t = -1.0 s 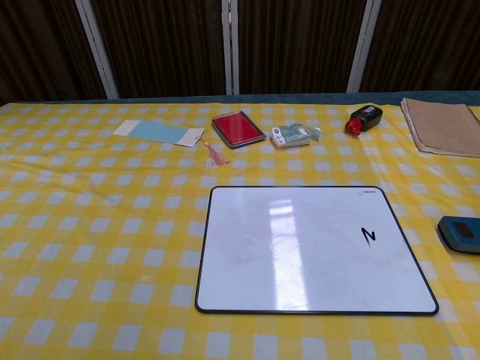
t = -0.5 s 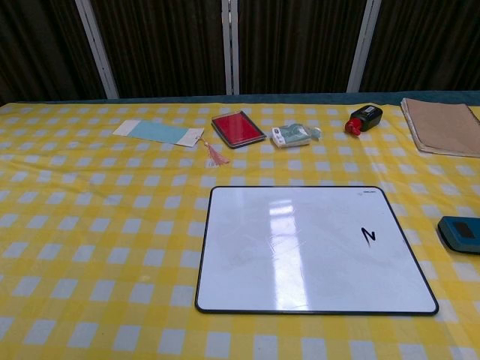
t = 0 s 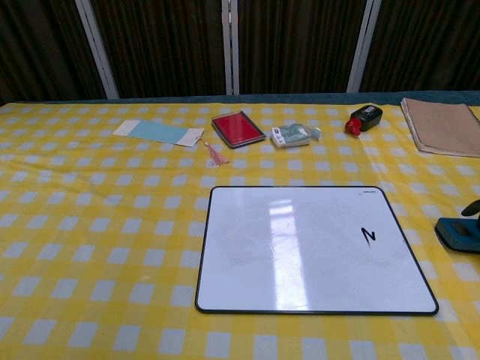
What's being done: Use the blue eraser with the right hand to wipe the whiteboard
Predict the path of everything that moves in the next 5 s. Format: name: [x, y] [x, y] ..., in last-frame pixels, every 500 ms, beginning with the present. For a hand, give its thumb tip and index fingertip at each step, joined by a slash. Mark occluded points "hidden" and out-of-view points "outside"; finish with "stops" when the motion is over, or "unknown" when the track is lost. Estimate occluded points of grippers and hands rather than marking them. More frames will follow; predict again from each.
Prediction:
blue whiteboard eraser: [475, 236] [474, 237] [473, 234] [439, 224] [377, 213] [362, 227] [375, 250] [385, 227] [395, 227] [399, 250] [404, 220]
right robot hand: [478, 257]/[463, 214] [478, 256]/[444, 195] [476, 253]/[443, 205] [439, 242]/[409, 204] [376, 230]/[346, 197] [360, 244]/[330, 213] [375, 269]/[339, 235] [385, 245]/[352, 215] [397, 246]/[361, 216] [405, 270]/[362, 240] [405, 237]/[371, 209]

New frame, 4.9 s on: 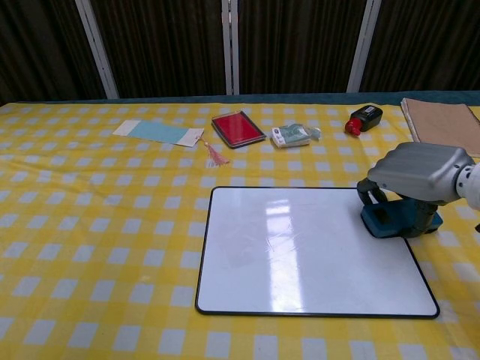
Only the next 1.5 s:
blue whiteboard eraser: [401, 217] [414, 232] [434, 230] [473, 197]
right robot hand: [402, 233]/[369, 205] [418, 250]/[379, 221] [441, 249]/[397, 216] [475, 212]/[441, 179]

